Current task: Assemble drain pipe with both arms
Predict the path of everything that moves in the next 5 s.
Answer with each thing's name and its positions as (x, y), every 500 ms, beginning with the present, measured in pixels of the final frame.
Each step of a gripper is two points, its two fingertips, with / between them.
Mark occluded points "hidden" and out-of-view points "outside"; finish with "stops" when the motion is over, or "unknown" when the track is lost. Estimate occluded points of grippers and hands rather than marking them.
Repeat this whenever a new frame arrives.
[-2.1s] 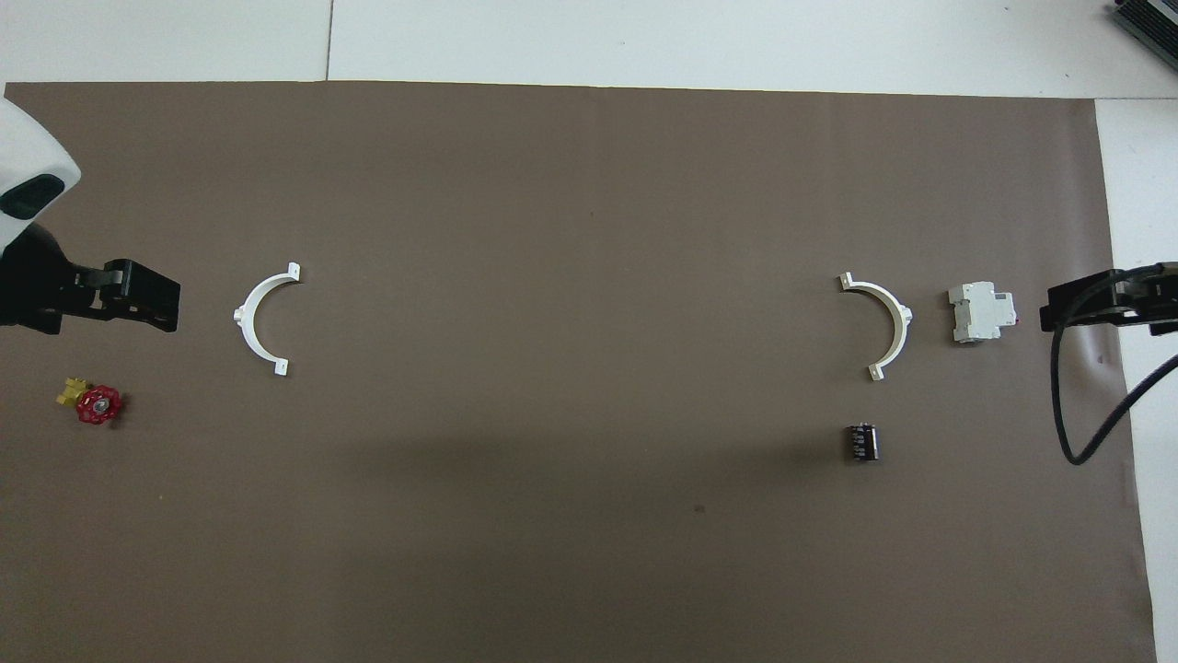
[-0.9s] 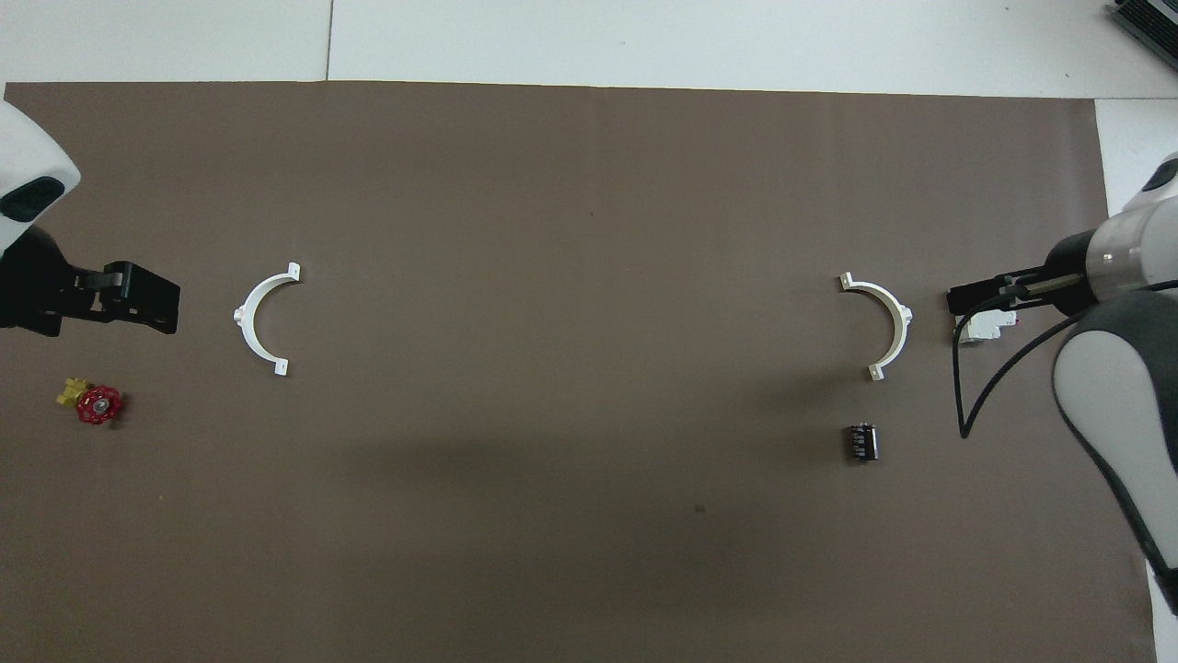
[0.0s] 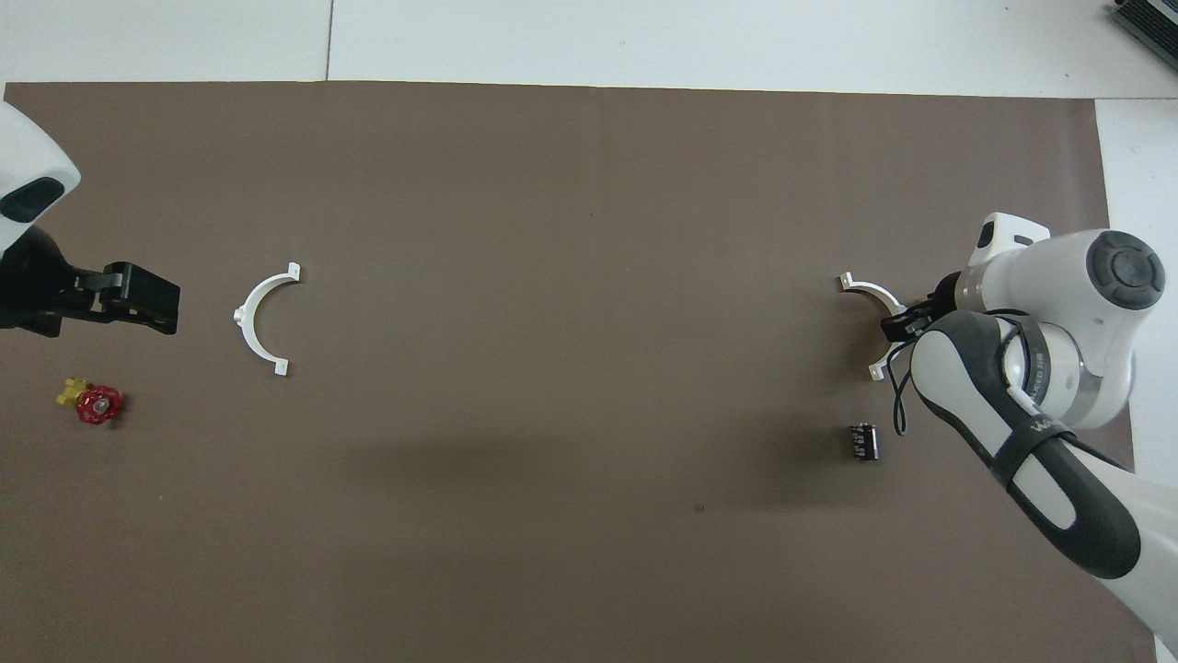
white half-ring pipe clamp: (880, 326) (875, 328) (845, 297) (690, 288) (606, 307) (591, 331) (593, 343) stops
robot's left gripper: (163, 319)/(51, 322) (163, 319)/(51, 322) (163, 319)/(51, 322) (163, 319)/(51, 322) (163, 319)/(51, 322) (163, 319)/(51, 322) (163, 319)/(51, 322) (163, 319)/(51, 322) (163, 319)/(51, 322) (160, 307)/(49, 311) (168, 280)/(77, 292)
robot's right gripper: (934, 299)/(888, 324) (905, 308)/(893, 314) (872, 279)/(858, 280) (724, 295)/(710, 293) (639, 311)/(625, 310) (624, 334)/(611, 333) (626, 346)/(604, 346) (711, 301)/(643, 294) (927, 274)/(849, 263) (1062, 315)/(974, 306) (1175, 328)/(1072, 318)

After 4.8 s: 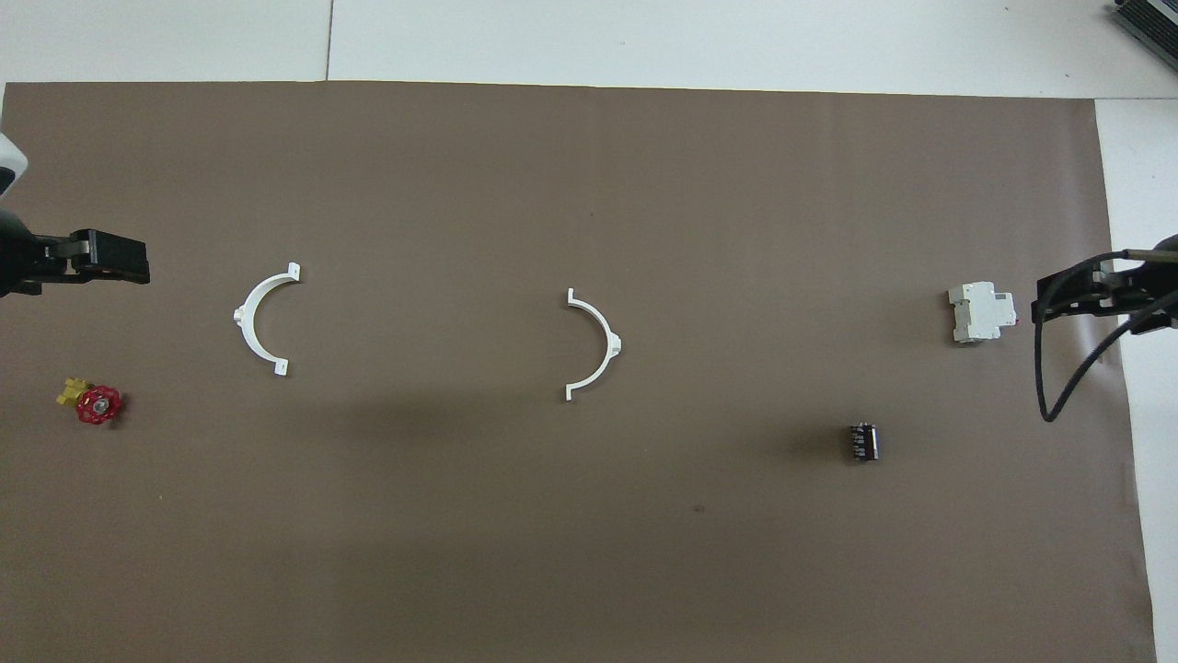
white half-ring pipe clamp: (267, 319) (267, 319) (267, 319) (267, 319) (267, 319) (267, 319) (282, 326) (326, 325) (398, 311) (483, 320) (523, 341)
robot's left gripper: (136, 267)/(35, 278) (224, 285)/(147, 306) (262, 326)/(195, 345) (280, 338)/(214, 351) (281, 338)/(216, 351) (281, 338)/(217, 351) (271, 338)/(244, 345) (279, 336)/(274, 337) (424, 335)/(419, 337) (493, 344)/(489, 347) (519, 367)/(516, 370)
robot's right gripper: (1140, 322)/(1044, 313) outside/(1086, 319) (1169, 317)/(1063, 310) (1113, 326)/(1010, 323) (1121, 327)/(1018, 323) stops

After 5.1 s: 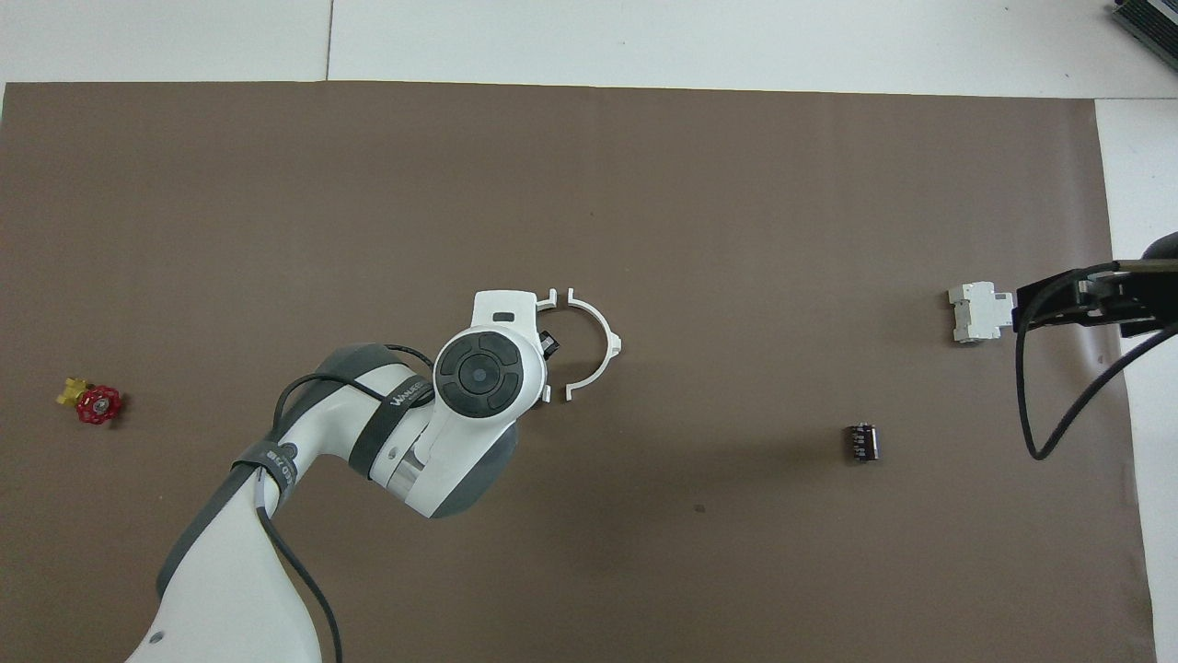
white half-ring pipe clamp: (526, 344) (529, 340) (508, 304) hidden (528, 333) (532, 338) (534, 340) stops
robot's left gripper: (521, 368)/(517, 371) (526, 359)/(522, 363) (502, 328)/(499, 332) (510, 342)/(507, 346) (522, 356)/(518, 360) (527, 361)/(524, 365) (531, 363)/(527, 367) (533, 361)/(530, 365) (539, 364)/(535, 368) (538, 363)/(532, 370) (555, 346)/(512, 386)

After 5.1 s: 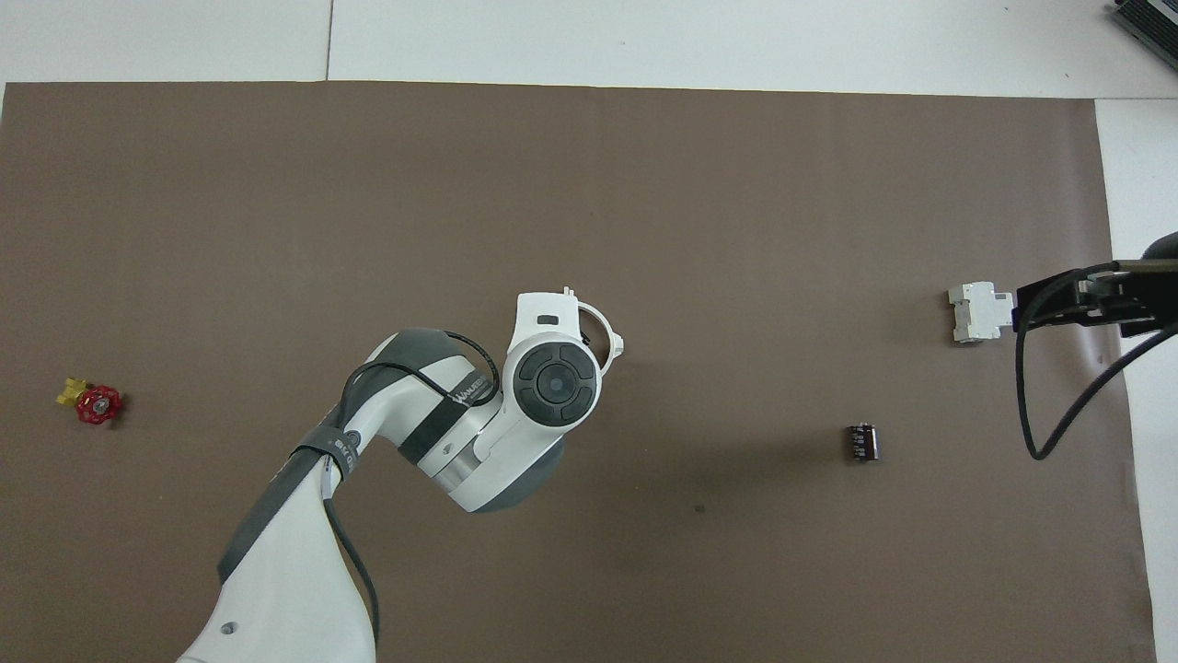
robot's left gripper: (557, 345)/(511, 388) (496, 298)/(436, 339) (327, 274)/(240, 297) (186, 296)/(87, 300) (162, 311)/(58, 316) (169, 337)/(64, 340) (170, 371)/(59, 371) stops

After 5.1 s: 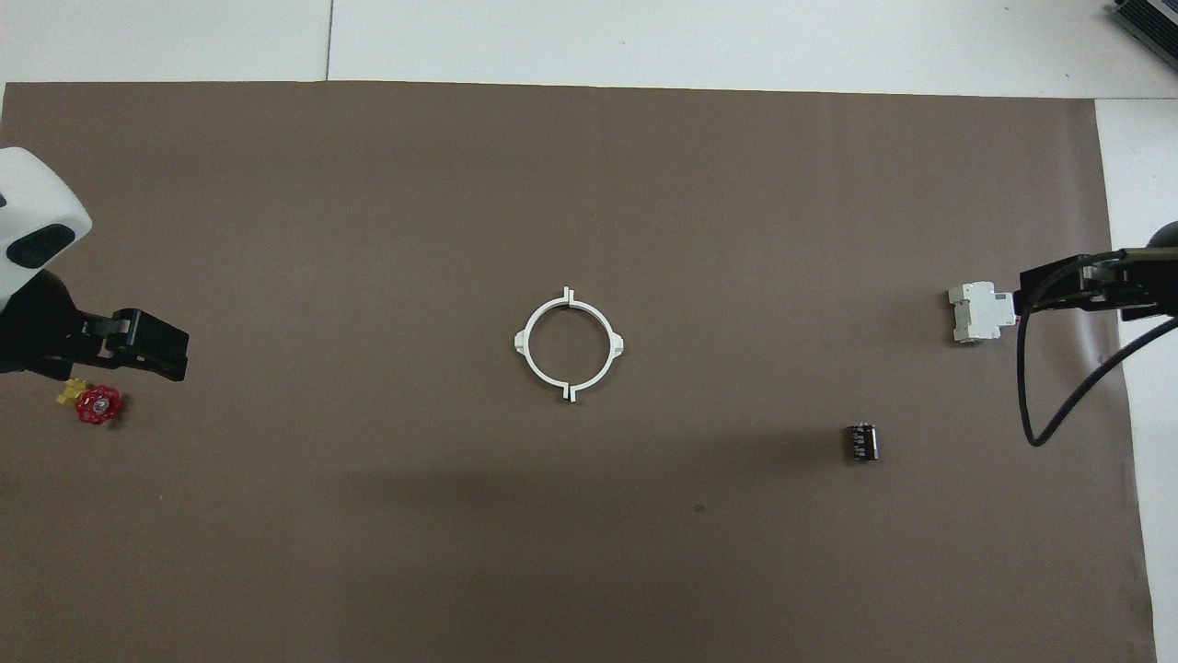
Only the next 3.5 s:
robot's left gripper: (177, 363)/(69, 364) (176, 362)/(68, 363) (171, 361)/(63, 363) (171, 361)/(62, 363) (171, 359)/(63, 361) (170, 339)/(62, 342) (169, 325)/(62, 328) (162, 304)/(54, 308)

